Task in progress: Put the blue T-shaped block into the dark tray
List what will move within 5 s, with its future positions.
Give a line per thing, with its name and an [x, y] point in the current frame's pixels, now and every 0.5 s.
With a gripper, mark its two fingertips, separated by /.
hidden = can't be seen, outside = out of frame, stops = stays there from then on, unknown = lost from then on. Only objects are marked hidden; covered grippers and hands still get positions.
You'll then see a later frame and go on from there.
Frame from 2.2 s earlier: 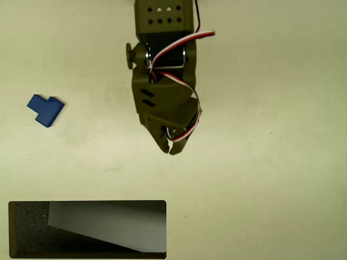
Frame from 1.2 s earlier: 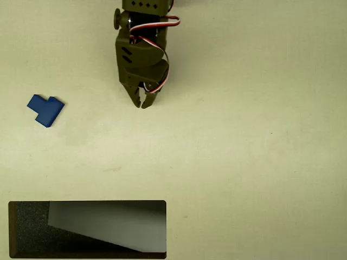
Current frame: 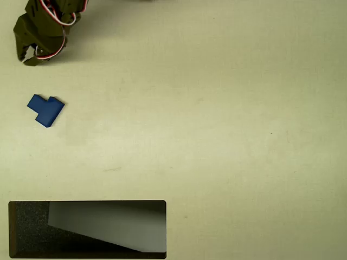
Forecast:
blue T-shaped block: [46, 110] [60, 123] [73, 136] [83, 143] [83, 143] [81, 147] [77, 156] [68, 173] [79, 187] [96, 211] hidden
olive green robot gripper: [21, 61]/[25, 64] [36, 94]/[41, 97] [52, 127]/[57, 129] [55, 151]/[60, 152] [71, 119]/[76, 120] [84, 111]/[88, 113] [78, 142]/[83, 144] [65, 156]/[70, 157] [68, 162]/[73, 164] [94, 197]/[99, 198] [102, 217]/[107, 217]

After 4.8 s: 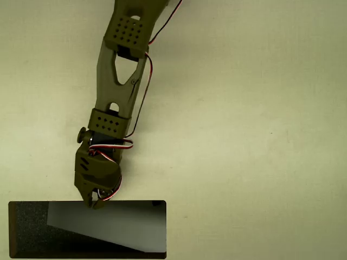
olive green robot gripper: [89, 207]/[94, 209] [121, 231]/[127, 231] [137, 228]/[142, 227] stops

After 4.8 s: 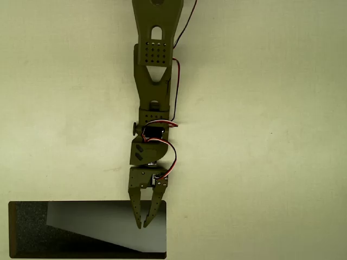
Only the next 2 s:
blue T-shaped block: hidden hidden hidden [14, 100] [29, 105]

